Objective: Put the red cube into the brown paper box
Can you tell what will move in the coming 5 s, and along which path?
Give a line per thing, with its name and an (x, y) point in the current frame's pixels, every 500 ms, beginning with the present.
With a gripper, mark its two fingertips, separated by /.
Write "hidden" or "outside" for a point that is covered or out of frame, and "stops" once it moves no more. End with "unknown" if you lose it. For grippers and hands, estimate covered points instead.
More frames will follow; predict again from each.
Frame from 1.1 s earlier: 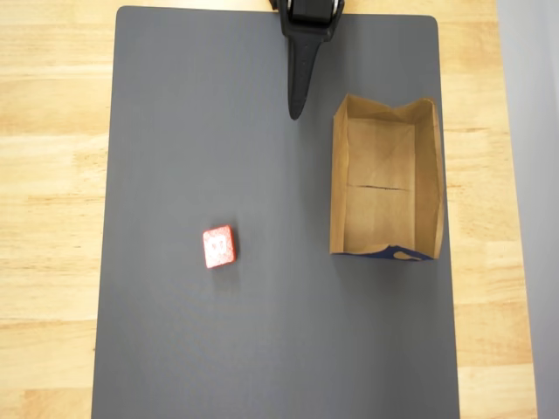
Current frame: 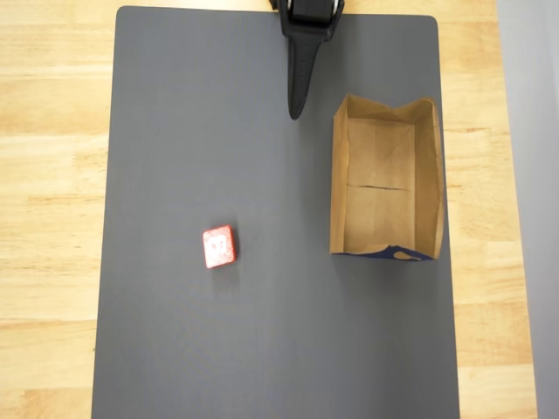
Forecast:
black robot gripper: (294, 118)/(293, 114) (294, 118)/(293, 114) (294, 118)/(293, 114) (294, 118)/(293, 114) (294, 118)/(293, 114) (293, 119)/(292, 115) (276, 126)/(276, 122) (241, 148)/(242, 141) (214, 204)/(219, 183) (208, 274)/(216, 219) (210, 291)/(216, 224)

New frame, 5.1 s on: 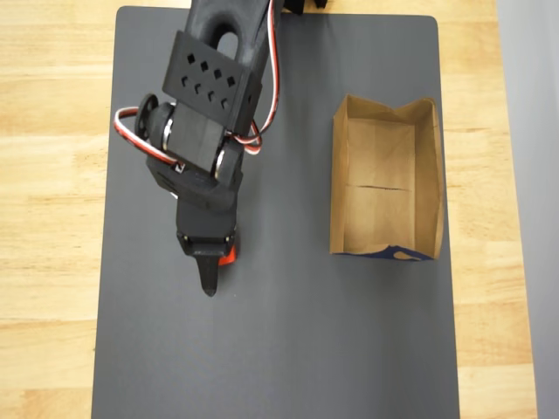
red cube with white letter: (219, 246) (219, 246) (224, 252) (228, 259) (245, 254) (313, 206) (382, 159) (377, 185) (372, 212) (369, 228) (369, 228)
black robot gripper: (211, 294)/(217, 225) (218, 278)/(218, 230) (223, 283)/(223, 240) (229, 287)/(228, 250) (248, 281)/(245, 248) (323, 232)/(309, 203) (397, 183)/(374, 158) (353, 180)/(339, 162) (309, 176)/(303, 165) (285, 166)/(284, 160) (290, 147)/(290, 142)

